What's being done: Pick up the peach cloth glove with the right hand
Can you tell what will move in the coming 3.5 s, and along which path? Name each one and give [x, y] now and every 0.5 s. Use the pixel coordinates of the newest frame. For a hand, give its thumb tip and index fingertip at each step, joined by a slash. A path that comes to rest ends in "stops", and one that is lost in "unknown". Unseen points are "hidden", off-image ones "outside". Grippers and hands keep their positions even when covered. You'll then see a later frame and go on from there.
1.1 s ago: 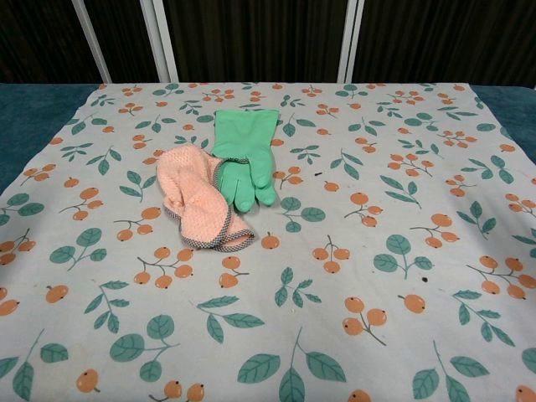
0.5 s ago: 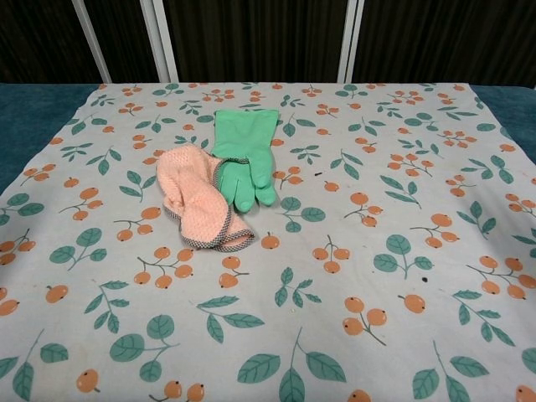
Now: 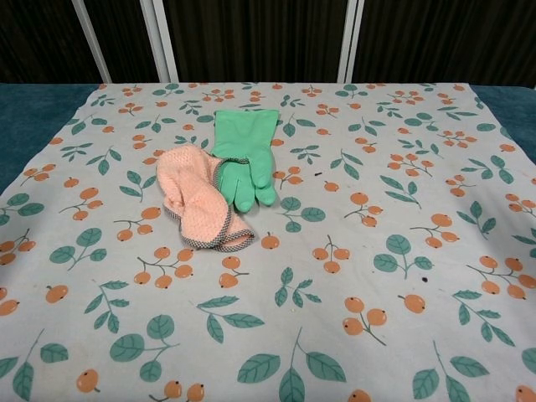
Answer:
peach cloth with checkered trim: [198, 199] [198, 199] [198, 199] [198, 199] [198, 199] [199, 200] [210, 200] [241, 184]
right robot hand: outside outside [350, 212]/[307, 120] [257, 235]/[214, 151] [242, 246]/[192, 171] [234, 241]/[196, 188] [247, 214]/[235, 194] [294, 148]/[281, 129]

